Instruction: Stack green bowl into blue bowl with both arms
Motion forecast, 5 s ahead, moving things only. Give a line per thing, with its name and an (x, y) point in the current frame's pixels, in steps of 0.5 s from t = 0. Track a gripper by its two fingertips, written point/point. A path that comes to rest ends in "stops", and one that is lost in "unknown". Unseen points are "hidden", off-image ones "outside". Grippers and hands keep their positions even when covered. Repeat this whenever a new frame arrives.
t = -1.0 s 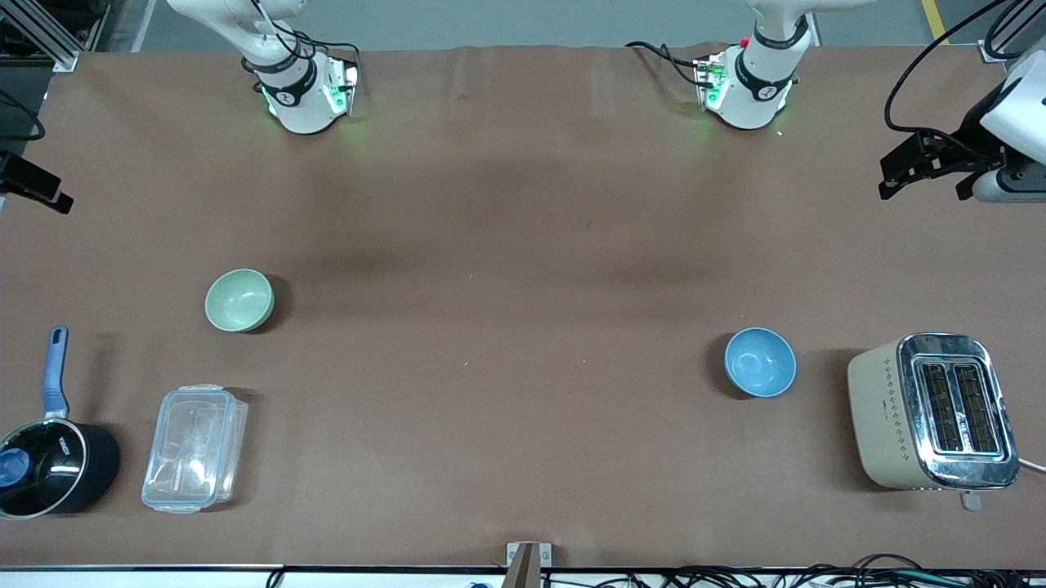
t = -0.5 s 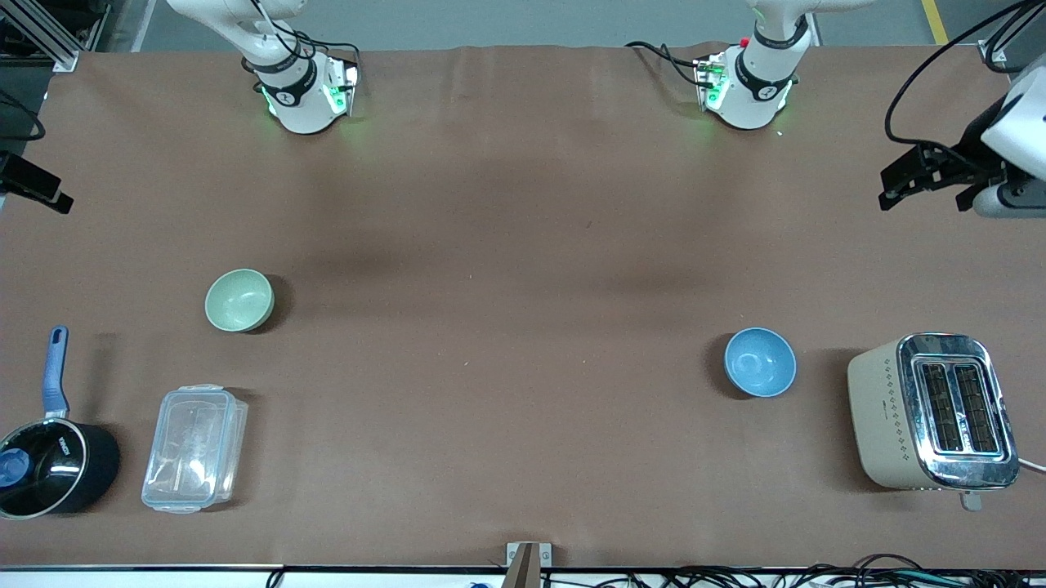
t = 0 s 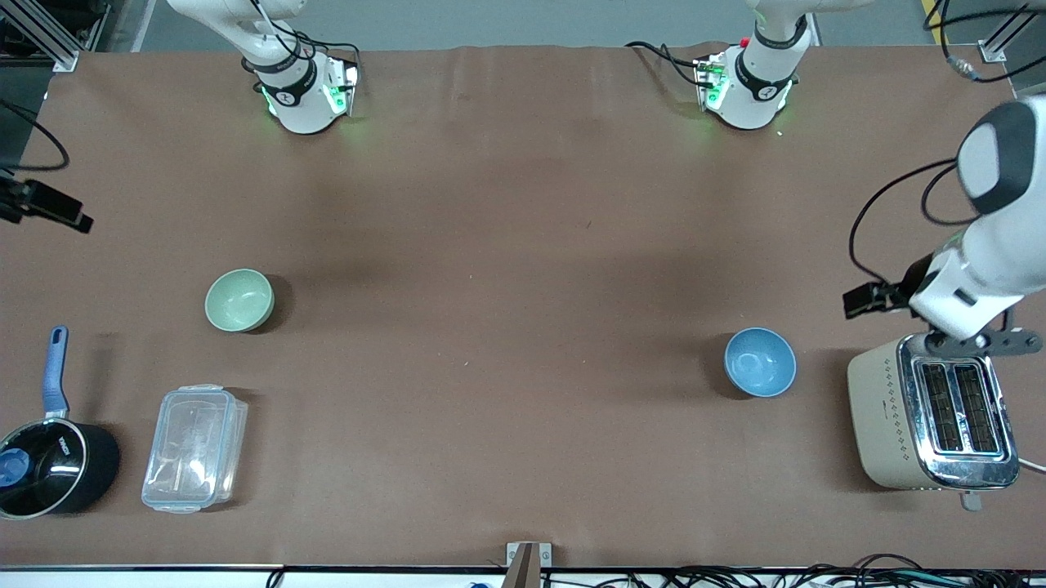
green bowl: (239, 301) (239, 301) (239, 301) (239, 301) (239, 301) (238, 300) (235, 297) (236, 276) (376, 262) (467, 267) (492, 279)
blue bowl: (760, 361) (760, 361) (760, 361) (749, 353) (670, 334) (523, 297) (494, 292) stops
robot's left gripper: (849, 315)/(908, 313) (793, 348)/(840, 346) (774, 353)/(803, 351) (783, 354)/(786, 354) (696, 332)/(699, 332) (544, 289)/(546, 288) (517, 290)/(526, 288) (556, 332)/(599, 319) (740, 336)/(798, 318) (840, 271)/(909, 259) (888, 209)/(956, 201)
robot's right gripper: (27, 220)/(90, 229) (114, 276)/(164, 281) (160, 287)/(204, 289) (184, 301)/(224, 305) (194, 303)/(223, 305) (202, 303)/(220, 305) (205, 296)/(207, 296) (200, 277)/(202, 277) (343, 256)/(345, 257) (437, 257)/(439, 257) (463, 270)/(465, 270)

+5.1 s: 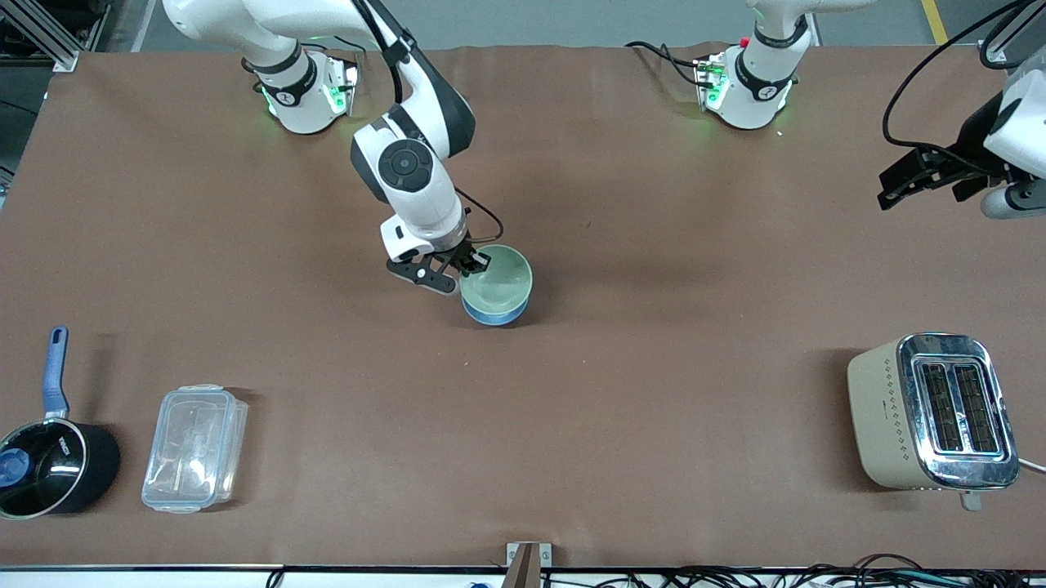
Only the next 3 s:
robot's left gripper: (884, 204)/(952, 196) (862, 197)/(930, 192) (867, 191)/(937, 186) (869, 190)/(938, 184) (872, 187)/(942, 180) stops
robot's right gripper: (466, 270)/(468, 271) (467, 274)/(469, 275) (464, 278)/(468, 279) (442, 272)/(473, 286) (314, 261)/(360, 280) (114, 249)/(173, 270) outside/(58, 208)

